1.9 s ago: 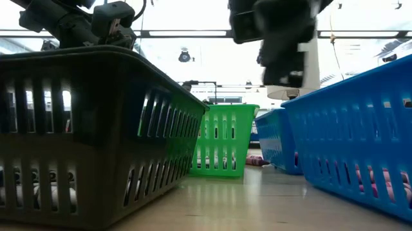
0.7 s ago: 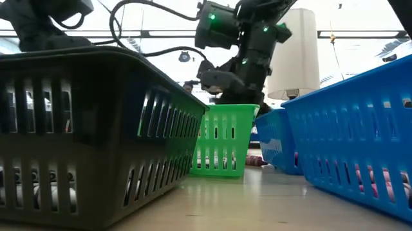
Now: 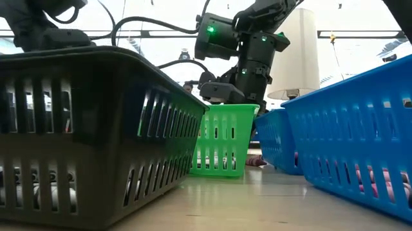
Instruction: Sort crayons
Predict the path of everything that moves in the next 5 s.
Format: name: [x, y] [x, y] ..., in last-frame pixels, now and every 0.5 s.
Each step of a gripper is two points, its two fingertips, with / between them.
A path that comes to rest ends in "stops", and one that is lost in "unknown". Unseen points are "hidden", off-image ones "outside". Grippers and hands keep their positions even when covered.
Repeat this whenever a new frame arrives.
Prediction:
pink crayon: [247, 157] hidden [259, 31] [321, 65] [343, 150] [344, 172] [344, 176] stops
robot's left gripper: [80, 115]/[85, 110] [81, 110]/[85, 104] [84, 109]/[89, 103] [87, 107]/[92, 101] [93, 103]/[98, 97] [100, 99]/[105, 93] [105, 100]/[109, 94] [94, 104]/[99, 98] [77, 106]/[81, 101] stops
robot's right gripper: [231, 158]/[233, 158] [227, 132]/[228, 132] [210, 38]/[210, 42] [357, 61]/[352, 69] [384, 54]/[369, 82] [245, 70]/[247, 83] [214, 114]/[220, 118] [213, 145]/[222, 147] [207, 149]/[216, 151] [217, 153]/[227, 154] [220, 144]/[223, 144]

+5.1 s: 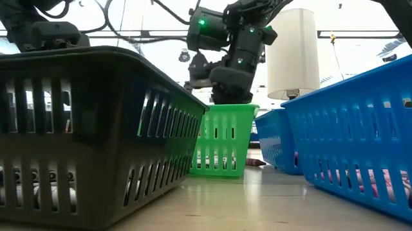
robot's left gripper: [75, 107]/[80, 102] [79, 106]/[83, 100] [79, 105]/[84, 100] [79, 105]/[84, 100] [94, 107]/[100, 103] [97, 134]/[103, 131] [94, 151]/[101, 149] [103, 152]/[115, 147] [119, 156]/[131, 154] [119, 161]/[122, 161] [120, 152]/[120, 152]
robot's right gripper: [220, 141]/[221, 141] [215, 144]/[210, 143] [220, 149]/[215, 148] [230, 159]/[227, 159] [216, 124]/[215, 125] [272, 88]/[270, 90] [352, 89]/[348, 92] [348, 81]/[335, 92] [317, 54]/[308, 65] [307, 53]/[299, 65] [300, 56]/[292, 66]

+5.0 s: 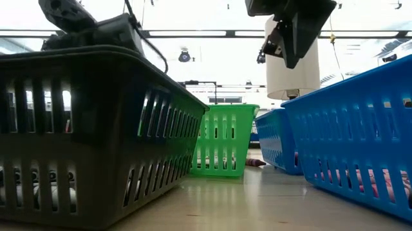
black crayon: hidden hidden [153, 67] [170, 71] [196, 99] [212, 146] [216, 156] stops
green plastic basket: [213, 140] [213, 140] [213, 140] [213, 140] [213, 140] [213, 140] [213, 140] [213, 140] [213, 131] [213, 119] [214, 119]
robot's left gripper: [120, 152]/[120, 152] [135, 120]/[135, 119] [146, 88]/[146, 88] [161, 72]/[161, 71] [179, 103]/[179, 100] [196, 92]/[192, 82] [208, 113]/[205, 108] [221, 140]/[216, 137] [230, 153]/[221, 153] [232, 162]/[223, 164] [228, 162]/[224, 163]
robot's right gripper: [300, 56]/[292, 66] [286, 63]/[281, 70] [280, 57]/[279, 63] [275, 46]/[276, 53] [270, 41]/[271, 49] [266, 35]/[267, 43] [289, 37]/[288, 46] [291, 17]/[292, 26] [293, 10]/[294, 20] [291, 8]/[292, 19] [290, 9]/[291, 19]

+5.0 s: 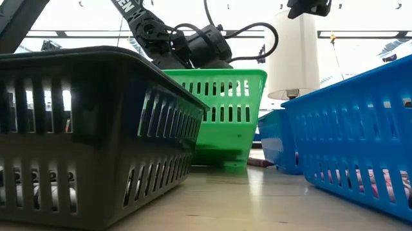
pink crayon: [253, 162] [266, 155] [271, 148] [276, 149] [280, 150] stops
green plastic basket: [214, 119] [213, 127] [211, 140] stops
blue plastic basket: [296, 141] [325, 141] stops
robot's left gripper: [228, 162]/[224, 163] [226, 161]/[225, 161] [225, 146]/[224, 146] [219, 137]/[219, 137] [196, 95]/[196, 95] [185, 65]/[185, 65] [177, 57]/[177, 56] [176, 57]/[176, 56] [163, 78]/[163, 77] stops
robot's right gripper: [290, 9]/[291, 19] [290, 9]/[291, 19] [287, 6]/[289, 17] [290, 11]/[293, 20] [288, 56]/[291, 61] [255, 58]/[259, 64] [254, 115]/[259, 117] [257, 128]/[262, 129] [249, 129]/[255, 131] stops

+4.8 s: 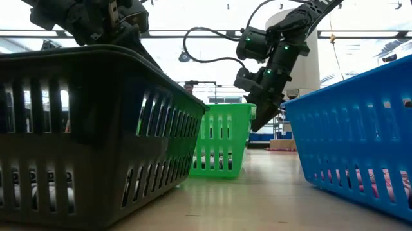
robot's right gripper: [249, 129]/[254, 130] [248, 123]/[254, 126] [264, 135]/[269, 135] [257, 139]/[261, 137] [262, 145]/[269, 142] [261, 148]/[267, 149] [257, 143]/[262, 142] [264, 143]/[268, 141] [266, 144]/[270, 143] [270, 151]/[273, 150] [269, 151]/[270, 151]

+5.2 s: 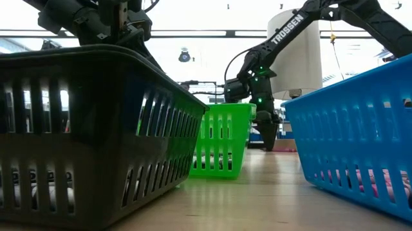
pink crayon: [282, 150] [279, 149] [269, 146] [262, 143] hidden hidden hidden hidden hidden hidden hidden
robot's left gripper: [166, 80]/[166, 79] [166, 80]/[166, 79] [165, 81]/[166, 78] [161, 85]/[163, 77] [119, 114]/[118, 108] [124, 109]/[123, 102] [138, 66]/[137, 57] [136, 42]/[136, 37] [133, 43]/[133, 39] [121, 45]/[121, 40] [113, 53]/[114, 49]
robot's right gripper: [269, 151]/[270, 151] [269, 151]/[269, 151] [259, 145]/[260, 145] [255, 139]/[256, 140] [255, 97]/[256, 98] [316, 96]/[316, 98] [325, 90]/[327, 99] [281, 67]/[285, 78] [272, 58]/[276, 68] [276, 49]/[279, 59] [284, 50]/[288, 60]

